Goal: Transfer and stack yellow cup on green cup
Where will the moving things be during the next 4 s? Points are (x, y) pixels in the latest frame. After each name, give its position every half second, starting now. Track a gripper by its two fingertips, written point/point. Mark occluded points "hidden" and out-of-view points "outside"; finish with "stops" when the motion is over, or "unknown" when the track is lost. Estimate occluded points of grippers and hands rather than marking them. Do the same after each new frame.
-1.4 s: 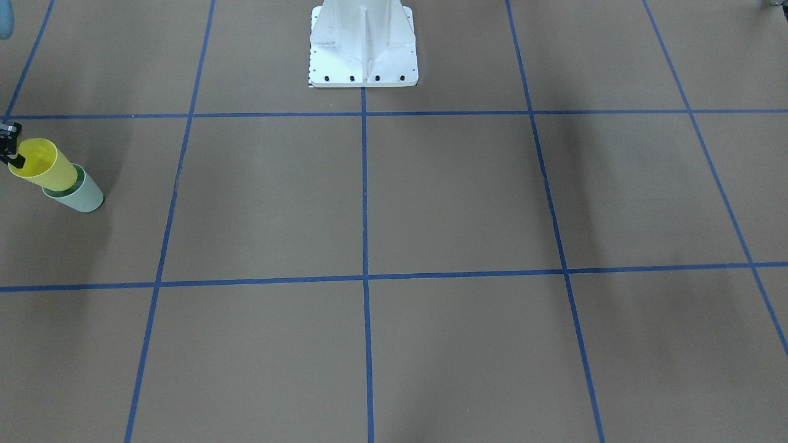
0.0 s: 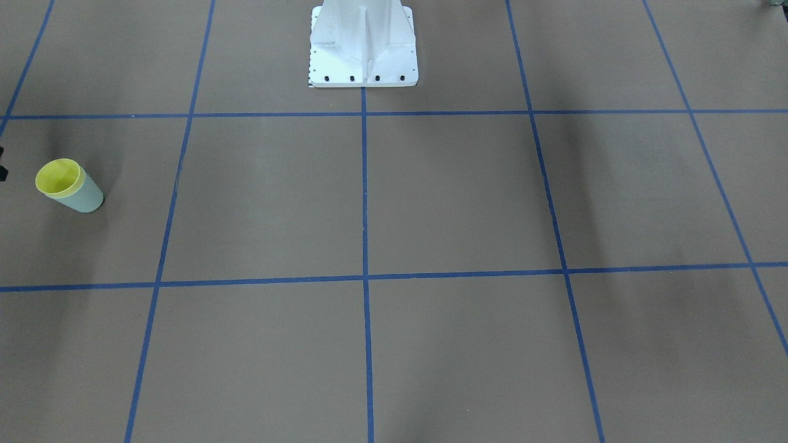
robot's right gripper: (4, 176)/outside outside outside stops

